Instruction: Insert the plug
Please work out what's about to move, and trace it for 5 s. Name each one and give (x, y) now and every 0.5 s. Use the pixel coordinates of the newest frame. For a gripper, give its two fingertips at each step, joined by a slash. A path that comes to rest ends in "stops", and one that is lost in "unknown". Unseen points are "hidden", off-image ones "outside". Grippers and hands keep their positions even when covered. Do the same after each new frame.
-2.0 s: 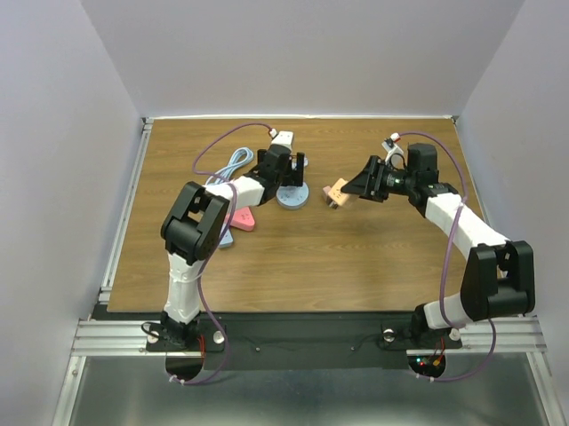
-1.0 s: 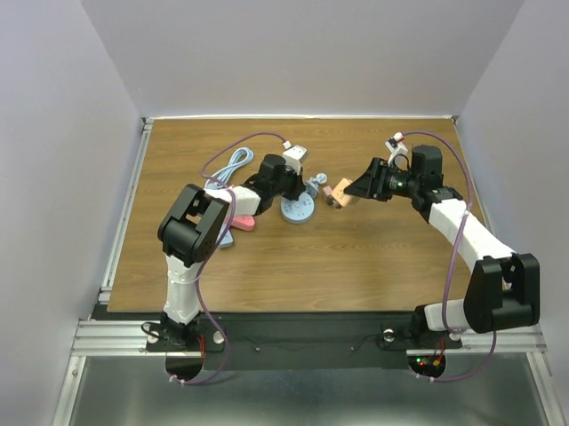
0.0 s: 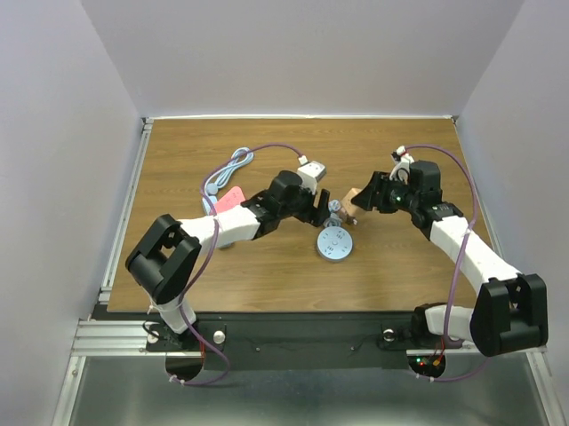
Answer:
round blue power socket: (334, 243) (334, 243) (333, 244) (321, 237) (306, 222) (296, 211) (297, 207) stops
tan cube adapter: (354, 202) (362, 217) (359, 226) (348, 234) (333, 233) (322, 201) (316, 200) (312, 200) (309, 199) stops
robot's left gripper: (310, 203)/(329, 214) (315, 232)/(335, 240) (311, 246)/(332, 253) (297, 243)/(319, 247) (276, 224)/(299, 224) (262, 209)/(284, 208) (264, 201)/(286, 201) stops
robot's right gripper: (352, 199)/(365, 200) (358, 213)/(372, 216) (356, 224)/(371, 227) (342, 228)/(357, 230) (325, 242)/(339, 242) (318, 202)/(332, 199) (311, 203)/(323, 195) (309, 203)/(321, 195) (304, 201)/(316, 192) stops

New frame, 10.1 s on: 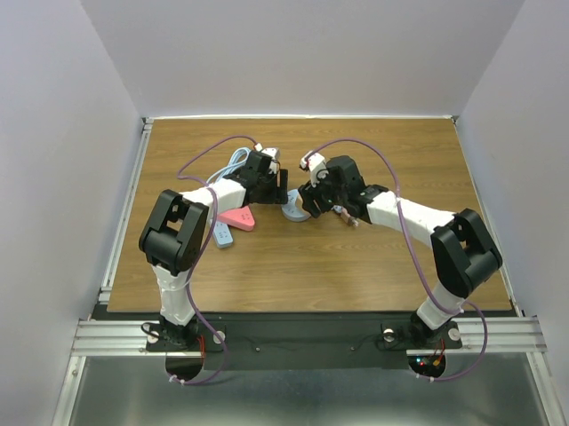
robot's left gripper: (267, 199)/(287, 200) (269, 198)/(289, 199) (270, 198)/(289, 199) (272, 197)/(290, 198) (274, 197)/(291, 198) (280, 194)/(288, 194) (280, 191)/(287, 192) (279, 189)/(285, 190) (269, 186)/(289, 187) (260, 188)/(281, 188) (280, 200)/(303, 201)
robot's right gripper: (305, 206)/(318, 194) (306, 207)/(318, 194) (303, 205)/(315, 192) (304, 207)/(316, 194) (302, 204)/(315, 193) (298, 201)/(311, 190) (294, 203)/(308, 193) (291, 203)/(306, 194) (294, 205)/(310, 197) (300, 210)/(318, 204) (307, 198)/(336, 191)

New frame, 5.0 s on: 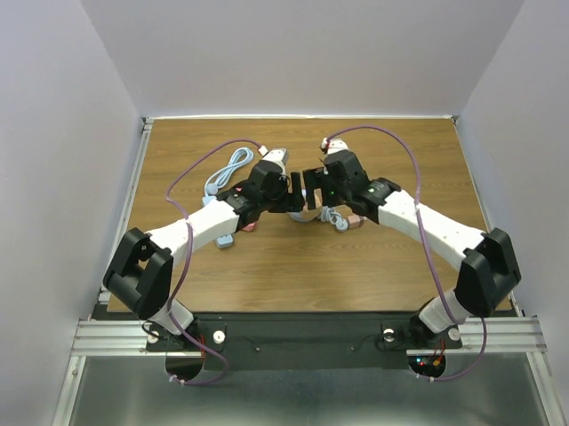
round blue power socket: (303, 206) (303, 206) (305, 204) (309, 199) (310, 200) (294, 215) (288, 213) (282, 211) (285, 214) (293, 222) (302, 229)
tan cube adapter: (309, 207) (309, 207) (309, 205) hidden hidden hidden hidden (270, 215) (275, 218) (284, 223) (293, 228)
robot's left gripper: (281, 201)/(304, 202) (296, 201)/(322, 200) (298, 205)/(324, 205) (301, 203)/(321, 208) (292, 210)/(309, 221) (282, 214)/(296, 228) (276, 213)/(290, 227) (260, 205)/(279, 221) (261, 198)/(279, 211) (282, 207)/(294, 220) (299, 218)/(309, 234)
robot's right gripper: (310, 196)/(339, 190) (348, 186)/(378, 189) (351, 207)/(379, 209) (349, 209)/(377, 211) (346, 211)/(374, 213) (324, 187)/(349, 188) (313, 194)/(335, 196) (328, 194)/(353, 195) (329, 198)/(353, 199) (329, 200)/(354, 201) (334, 200)/(360, 201)

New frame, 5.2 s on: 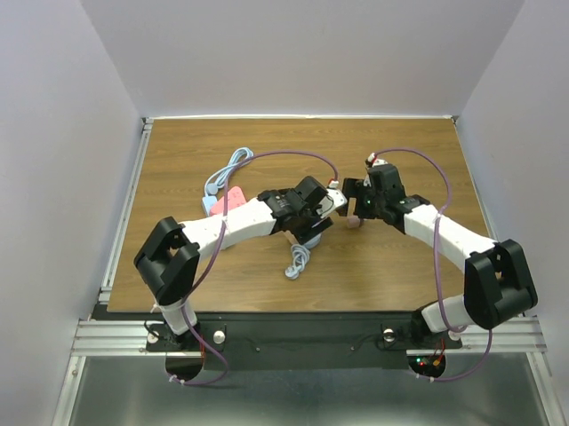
small pink plug: (356, 221) (356, 221) (356, 221) (355, 220) (354, 219) (351, 216) (341, 212) (331, 208) (327, 218) (325, 228) (324, 232)
robot's left gripper: (294, 214)/(307, 235) (297, 192)/(318, 215) (307, 187)/(328, 209) (308, 186)/(330, 209) (309, 187)/(331, 210) (309, 192)/(330, 214) (309, 192)/(331, 214) (308, 200)/(325, 225) (311, 203)/(323, 232) (315, 216)/(326, 242) (325, 237)/(326, 244)
robot's right gripper: (338, 207)/(364, 210) (347, 213)/(374, 217) (348, 217)/(374, 224) (344, 221)/(368, 227) (349, 221)/(360, 225) (343, 211)/(361, 216) (348, 218)/(358, 219) (324, 218)/(330, 215) (320, 235)/(321, 229) (325, 244)/(324, 238) (325, 247)/(323, 241)

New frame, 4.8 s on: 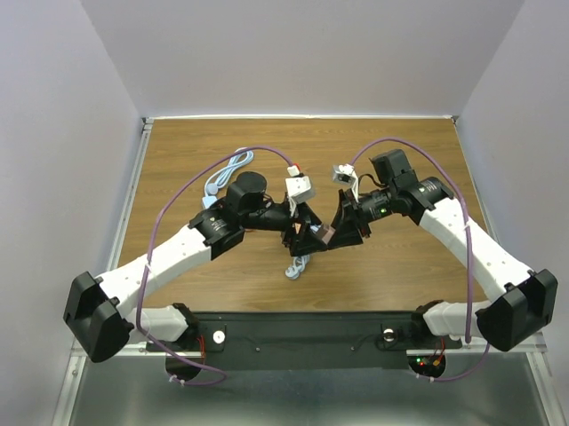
small pink plug: (325, 233) (323, 230) (322, 226) (320, 213) (318, 204) (319, 202) (320, 200) (318, 200) (319, 173) (328, 207) (320, 218)
robot's left gripper: (321, 224)/(328, 247) (324, 237)/(326, 245) (316, 224)/(319, 232) (312, 206)/(316, 214) (315, 202)/(318, 212) (316, 202)/(318, 212) (318, 203)/(320, 213) (318, 192)/(326, 219) (287, 194)/(307, 210) (277, 211)/(299, 220) (278, 220)/(299, 228)
robot's right gripper: (325, 246)/(324, 240) (325, 248)/(324, 240) (323, 237)/(327, 221) (320, 223)/(327, 205) (324, 212)/(328, 191) (322, 208)/(323, 192) (322, 209)/(322, 200) (321, 202)/(321, 194) (321, 176)/(325, 171) (326, 208)/(333, 206) (316, 216)/(322, 214)

